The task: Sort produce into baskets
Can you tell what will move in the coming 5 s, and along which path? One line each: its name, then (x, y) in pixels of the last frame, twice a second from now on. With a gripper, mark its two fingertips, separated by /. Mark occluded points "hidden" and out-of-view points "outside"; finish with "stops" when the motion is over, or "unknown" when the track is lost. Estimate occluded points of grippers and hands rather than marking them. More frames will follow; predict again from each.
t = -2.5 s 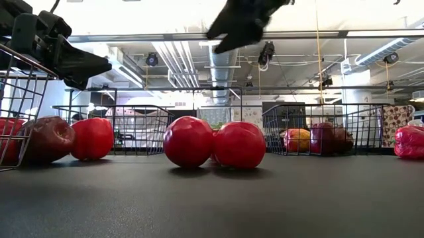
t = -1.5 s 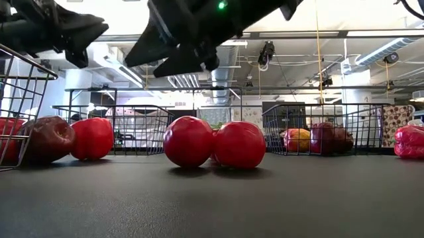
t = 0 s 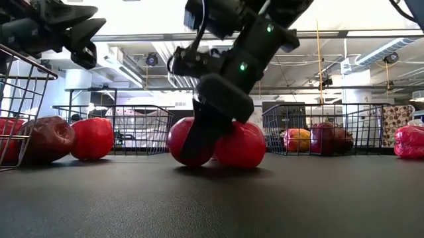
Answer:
red tomato: (191, 141) (171, 104) (151, 67) (162, 92) (181, 134) (164, 142) (160, 141) (160, 141) (162, 141) (163, 136) (146, 106)
left gripper: (106, 20)/(97, 9) outside outside outside (106, 24)/(95, 13) (121, 61)/(118, 54) (138, 88)/(139, 83) (151, 117)/(150, 111) (167, 144)/(163, 138) (182, 153)/(173, 146) (162, 122)/(147, 117)
right gripper: (184, 157)/(197, 149) (161, 118)/(179, 114) (138, 78)/(160, 78) (149, 104)/(169, 102) (169, 145)/(185, 140) (154, 155)/(172, 147) (164, 116)/(182, 120) (189, 82)/(207, 87) (214, 66)/(229, 69) (230, 112)/(235, 106) (219, 117)/(226, 111)

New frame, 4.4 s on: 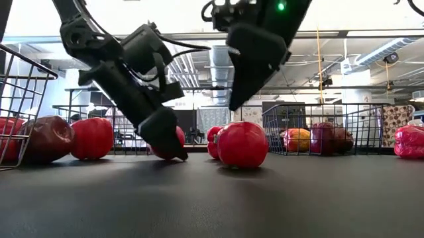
red tomato: (167, 141) (149, 112) (131, 80) (117, 83) (115, 103) (115, 112) (114, 115) (114, 116) (116, 118) (119, 122) (120, 125)
left gripper: (186, 159)/(178, 152) (166, 129)/(152, 123) (144, 97)/(126, 90) (127, 98)/(109, 92) (123, 118)/(106, 114) (123, 126)/(105, 123) (123, 128)/(104, 125) (123, 129)/(103, 127) (125, 130)/(105, 128) (129, 131)/(109, 130) (129, 131)/(109, 130)
right gripper: (232, 111)/(237, 104) (221, 116)/(228, 110) (168, 81)/(189, 84) (137, 72)/(165, 77) (142, 89)/(159, 90) (146, 94)/(154, 95) (147, 96)/(152, 98) (147, 97)/(152, 99) stops

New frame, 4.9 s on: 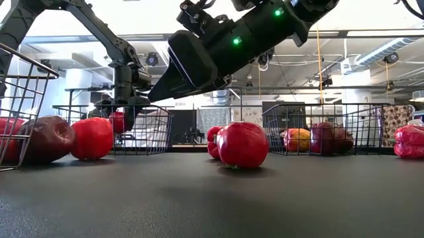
red tomato: (119, 122) (121, 138) (122, 141) stops
red tomato: hidden hidden hidden hidden hidden hidden hidden hidden (246, 132) (207, 83) (155, 89)
left gripper: (129, 131)/(109, 130) (131, 130)/(113, 130) (139, 109)/(122, 110) (164, 96)/(164, 91) (194, 106)/(197, 98) (224, 120)/(226, 110) (232, 137)/(235, 127) (241, 153)/(243, 144) (246, 145)/(249, 138) (215, 95)/(213, 86) (160, 96)/(146, 93)
right gripper: (148, 99)/(152, 101) (150, 101)/(155, 104) (159, 109)/(163, 111) (208, 108)/(212, 110) (238, 94)/(242, 96) (253, 84)/(258, 86) stops

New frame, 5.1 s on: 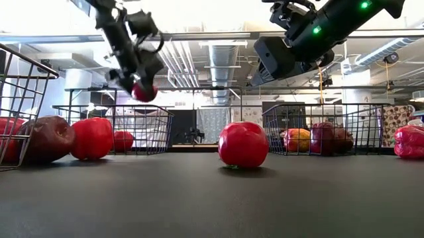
red tomato: (243, 145) (243, 145) (243, 145) (243, 145) (243, 145) (243, 145) (243, 145) (243, 145) (243, 145) (243, 145) (260, 143)
red tomato: (144, 91) (139, 112) (137, 115) (127, 120) (125, 123) stops
left gripper: (148, 97)/(132, 95) (142, 122)/(128, 118) (141, 124)/(126, 119) (131, 130)/(116, 126) (129, 132)/(112, 129) (131, 115)/(116, 112) (154, 87)/(159, 82) (196, 68)/(195, 55) (194, 54)/(205, 58) (201, 77)/(208, 82) (233, 117)/(226, 119)
right gripper: (250, 83)/(255, 85) (250, 84)/(255, 86) (251, 84)/(255, 86) (252, 85)/(256, 87) (252, 85)/(256, 87) (252, 85)/(256, 87) (252, 85)/(256, 87) (253, 78)/(259, 79) (253, 33)/(271, 54) (253, 3)/(277, 35) (259, 20)/(282, 47)

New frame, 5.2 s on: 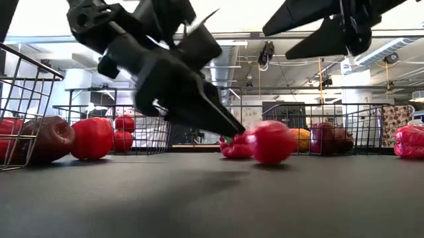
red tomato: (271, 142) (310, 141) (329, 142) (330, 142) (328, 142) (302, 137) (250, 133) (215, 140) (201, 143) (200, 143) (185, 91)
left gripper: (244, 132)/(235, 136) (258, 127)/(261, 122) (261, 123)/(264, 119) (256, 125)/(258, 119) (248, 127)/(250, 120) (236, 131)/(238, 124) (221, 131)/(220, 127) (210, 124)/(205, 120) (207, 129)/(201, 124) (208, 137)/(202, 130) (194, 87)/(183, 81)
right gripper: (263, 32)/(286, 57) (290, 71)/(316, 82) (304, 111)/(335, 108) (306, 131)/(339, 129) (307, 146)/(341, 147) (283, 150)/(315, 152) (232, 148)/(263, 145) (197, 162)/(227, 151) (185, 169)/(215, 155) (213, 164)/(235, 152) (243, 152)/(253, 146)

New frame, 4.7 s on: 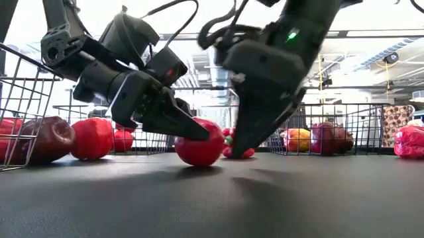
red tomato: (199, 142) (176, 58) (147, 85) (119, 112) (108, 124) (109, 135) (110, 141) stops
left gripper: (209, 137)/(202, 130) (184, 54)/(170, 48) (157, 86)/(141, 82) (131, 117)/(112, 115) (120, 131)/(100, 129) (118, 131)/(101, 129) (109, 113)/(102, 110) (95, 85)/(103, 78) (128, 69)/(128, 54) (161, 64)/(154, 46) (156, 84)/(153, 76)
right gripper: (235, 159)/(250, 148) (248, 148)/(255, 145) (243, 156)/(249, 152) (239, 163)/(243, 160) (236, 168)/(240, 164) (235, 169)/(239, 165) (231, 167)/(235, 164) (223, 165)/(227, 163) (245, 148)/(249, 145) (378, 119)/(385, 114) outside

